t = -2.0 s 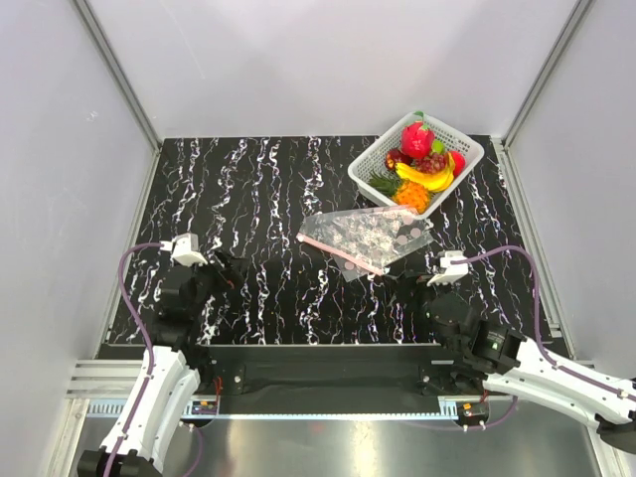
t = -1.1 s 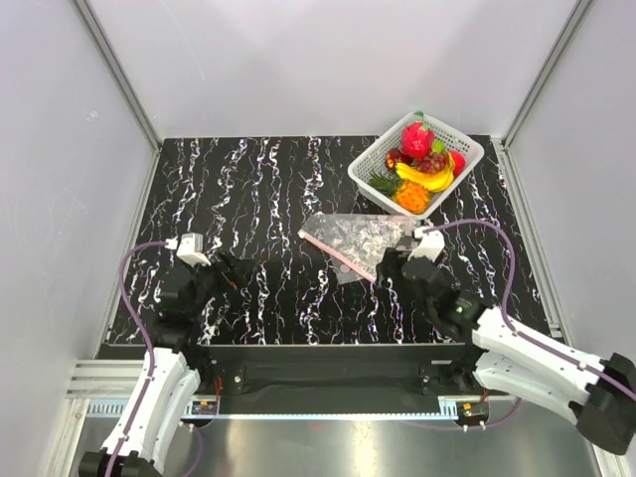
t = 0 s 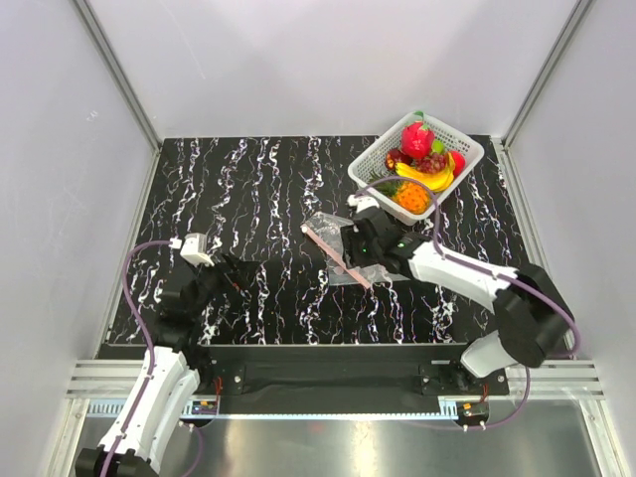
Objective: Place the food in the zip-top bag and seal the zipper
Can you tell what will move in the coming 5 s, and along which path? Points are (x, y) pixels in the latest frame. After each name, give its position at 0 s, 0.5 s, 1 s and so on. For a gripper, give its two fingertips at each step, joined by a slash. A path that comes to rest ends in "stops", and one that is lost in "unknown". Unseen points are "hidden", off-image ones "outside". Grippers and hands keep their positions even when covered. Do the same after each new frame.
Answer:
clear zip-top bag with pink dots: (360, 251) (362, 251) (364, 251) (366, 251) (367, 249) (364, 246) (318, 231) (305, 235) (303, 237) (300, 234) (286, 220)
robot's left gripper: (232, 264)/(258, 262) (233, 264)/(259, 263) (233, 265)/(259, 263) (234, 265)/(259, 263) (234, 265)/(259, 263) (239, 267)/(265, 266) (263, 230)/(287, 232) (272, 224)/(294, 225) (283, 220)/(305, 221) (294, 216)/(305, 216) (296, 205)/(296, 205)
robot's right gripper: (346, 258)/(362, 254) (346, 261)/(356, 254) (343, 263)/(354, 256) (339, 256)/(350, 249) (348, 253)/(351, 251) (350, 243)/(350, 243) (323, 214)/(323, 214) (311, 220)/(311, 220) stops

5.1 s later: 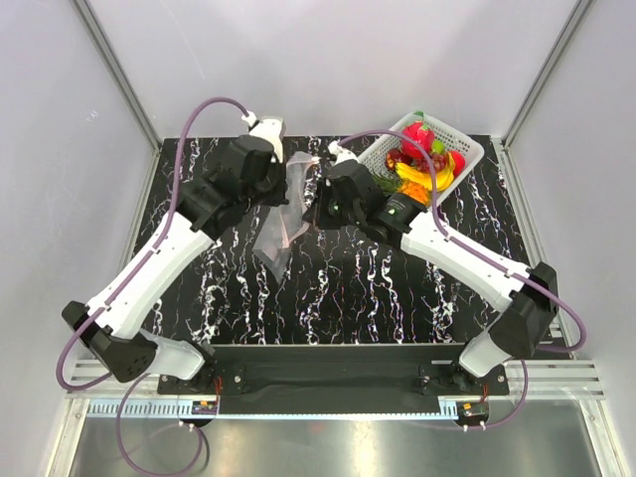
clear zip-top bag with pink dots: (282, 216) (281, 231) (286, 247) (293, 246) (299, 250) (301, 252) (304, 254) (299, 249) (294, 242) (291, 235) (288, 228)
robot's left gripper: (286, 186)/(286, 186) (281, 217)/(281, 217) (302, 226)/(302, 226) (315, 234)/(315, 234) (309, 231)/(309, 231) (305, 229)/(316, 234) (304, 231)/(319, 237) (303, 228)/(303, 228) (282, 210)/(282, 210) (292, 213)/(292, 213) (292, 210)/(292, 210)
robot's right gripper: (306, 217)/(306, 217) (313, 236)/(313, 236) (323, 243)/(335, 245) (322, 236)/(338, 239) (336, 240)/(336, 240) (335, 239)/(335, 239) (335, 239)/(335, 239) (337, 238)/(337, 238) (322, 235)/(331, 237) (322, 226)/(343, 227) (354, 225)/(374, 228)

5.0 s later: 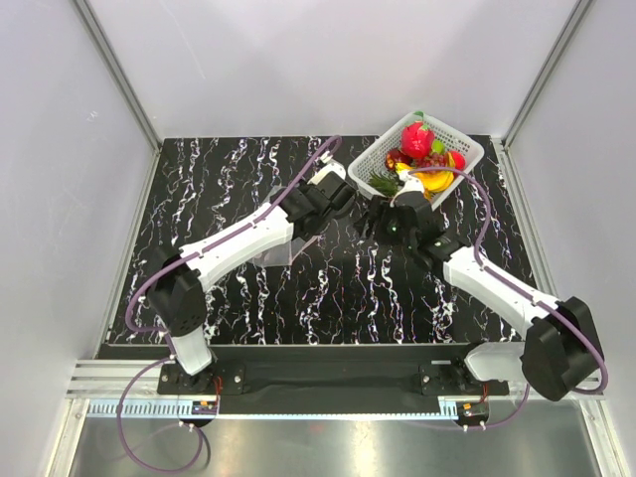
orange toy pineapple: (403, 193) (403, 193) (403, 193) (403, 193) (403, 193) (403, 185) (399, 181) (394, 197) (394, 209) (403, 198) (413, 181)
pink toy dragon fruit: (417, 138) (417, 138) (417, 138) (417, 138) (417, 138) (417, 138) hidden hidden (400, 156) stops
dark red toy apple: (397, 159) (397, 159) hidden hidden hidden hidden (380, 176) (374, 180) stops
purple toy grapes: (431, 163) hidden hidden hidden hidden hidden (424, 172) (421, 176) hidden hidden hidden
robot's left gripper: (292, 209)/(292, 209) (295, 206)/(295, 206) (296, 207)/(296, 207) (297, 206)/(297, 206) (298, 207)/(298, 207) (299, 207)/(299, 207) (299, 207)/(299, 207) (304, 210)/(304, 210) (313, 216)/(313, 216) stops
robot's right gripper: (356, 224)/(377, 228) (381, 186)/(399, 191) (379, 177)/(400, 176) (376, 179)/(396, 175) (378, 182)/(385, 181) (384, 165)/(384, 165) (384, 157)/(384, 157) (388, 163)/(388, 163) (403, 176)/(403, 176) (428, 167)/(428, 167) (441, 155)/(445, 184)

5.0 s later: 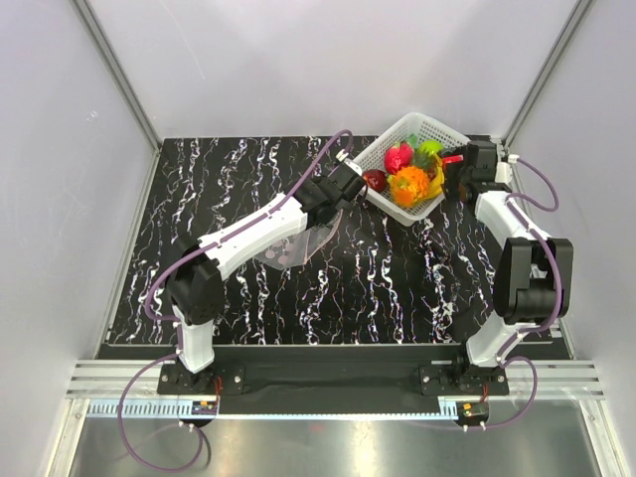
orange toy pineapple: (413, 180) (415, 184) (416, 186) (416, 186) (414, 187) (400, 197) (381, 219) (364, 245) (350, 258) (344, 259) (342, 261)
robot's right gripper: (441, 155)/(445, 184) (439, 132)/(462, 152) (423, 169)/(447, 185) (417, 171)/(431, 181) (426, 170)/(431, 173) (409, 176)/(413, 180) (399, 193)/(402, 197) (362, 225)/(365, 225) (349, 228)/(352, 228) (338, 229)/(340, 231) (337, 234)/(341, 238)

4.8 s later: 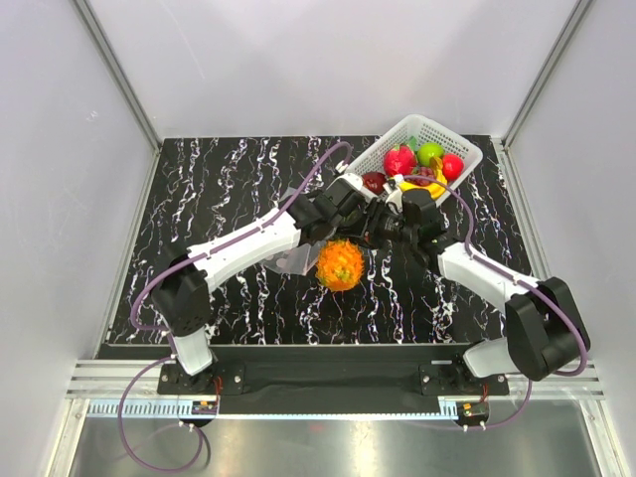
clear zip-top bag with pink dots: (302, 234) (305, 234) (310, 233) (313, 234) (316, 235) (313, 238) (311, 242) (312, 243) (314, 249) (318, 255) (318, 260)
orange toy pineapple: (342, 260) (342, 263) (346, 260) (353, 255) (360, 249) (363, 245) (366, 241) (369, 237) (375, 237) (377, 240) (371, 251)
robot's left gripper: (318, 223)/(318, 223) (322, 228)/(322, 228) (323, 237)/(323, 237) (324, 232)/(324, 232) (330, 235)/(330, 235) (329, 231)/(329, 231) (331, 231)/(331, 231) (337, 228)/(337, 228) (344, 230)/(344, 230) (348, 239)/(348, 239) (355, 237)/(355, 237)
robot's right gripper: (337, 232)/(340, 235) (337, 240)/(341, 244) (345, 232)/(350, 237) (344, 230)/(348, 235) (366, 227)/(370, 232) (375, 221)/(379, 226) (380, 220)/(384, 225) (385, 216)/(389, 222) (397, 226)/(400, 233) (399, 224)/(403, 230) (388, 230)/(393, 236)

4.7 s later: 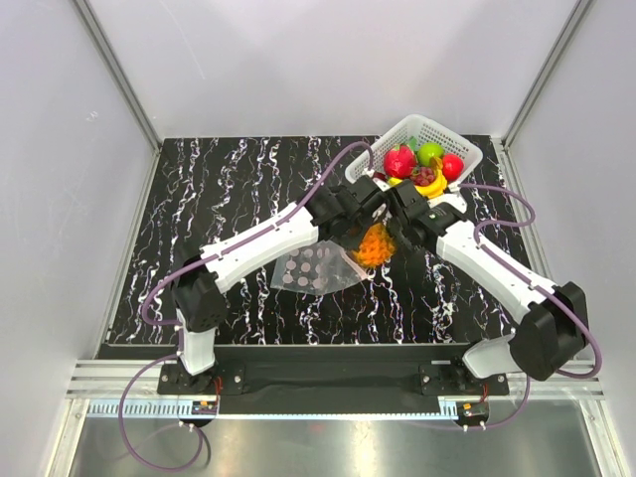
clear zip-top bag with pink dots: (319, 258) (317, 261) (324, 261) (332, 258) (336, 255) (337, 262) (337, 266) (340, 258) (347, 239) (352, 233) (352, 239)
orange toy pineapple: (379, 241) (367, 257) (377, 252) (387, 245) (387, 247) (385, 262) (386, 271) (386, 269) (385, 265) (387, 264) (389, 271)
robot's left gripper: (350, 243)/(350, 243) (361, 238)/(361, 238) (370, 248)/(370, 248) (376, 239)/(376, 239) (376, 233)/(379, 235) (376, 244)/(389, 252) (380, 249)/(395, 261) (381, 248)/(398, 268) (390, 249)/(396, 256) (399, 255)/(399, 255) (398, 262)/(398, 262)
robot's right gripper: (398, 224)/(402, 230) (386, 236)/(391, 241) (393, 238)/(399, 242) (397, 224)/(403, 226) (400, 221)/(406, 223) (404, 242)/(409, 247) (407, 247)/(412, 253) (410, 247)/(414, 254) (410, 248)/(413, 254) (413, 250)/(415, 255) (416, 260)/(416, 260)

